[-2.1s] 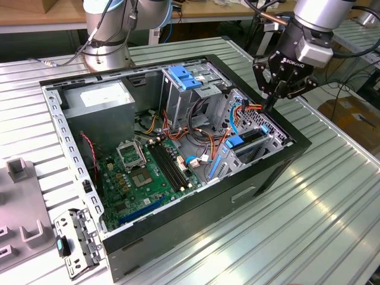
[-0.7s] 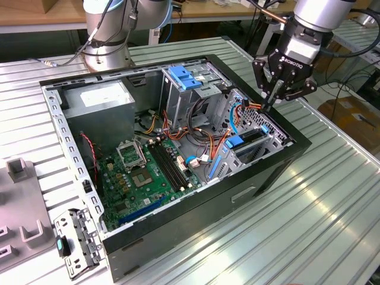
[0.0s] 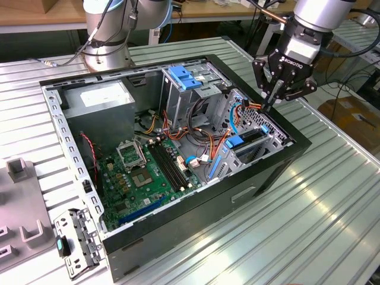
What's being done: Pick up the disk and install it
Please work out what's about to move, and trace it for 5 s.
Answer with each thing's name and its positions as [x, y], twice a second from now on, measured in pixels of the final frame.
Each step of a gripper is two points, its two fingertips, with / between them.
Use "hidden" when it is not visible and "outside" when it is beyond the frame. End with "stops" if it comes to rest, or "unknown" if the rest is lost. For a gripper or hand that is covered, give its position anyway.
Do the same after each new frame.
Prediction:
gripper: [265, 105]/[268, 107] [265, 105]/[268, 107] [265, 105]/[268, 107] [265, 105]/[268, 107] [265, 105]/[267, 107] [261, 107]/[264, 108] [261, 107]/[263, 109] stops

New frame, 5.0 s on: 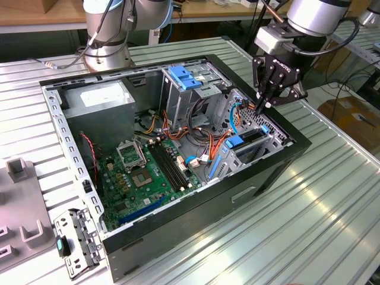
black SATA power plug with red and yellow wires: [258, 110] [255, 112] [254, 114] [253, 116] [252, 119] [252, 121] [253, 123] [253, 125] stops
gripper: [259, 109]/[261, 111] [257, 110]/[259, 112] [257, 112]/[259, 114] [255, 115]/[257, 117] [255, 117]/[257, 119] [255, 120]/[257, 122] [255, 121]/[257, 123] [255, 123]/[257, 125] stops

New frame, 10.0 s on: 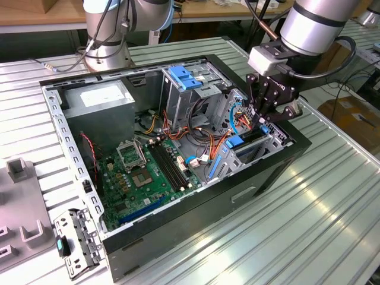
gripper: [255, 125]/[255, 125] [253, 126]/[253, 126] [253, 125]/[253, 126] [256, 120]/[256, 121] [260, 112]/[260, 113] [260, 108]/[260, 108] [251, 100]/[251, 100] stops

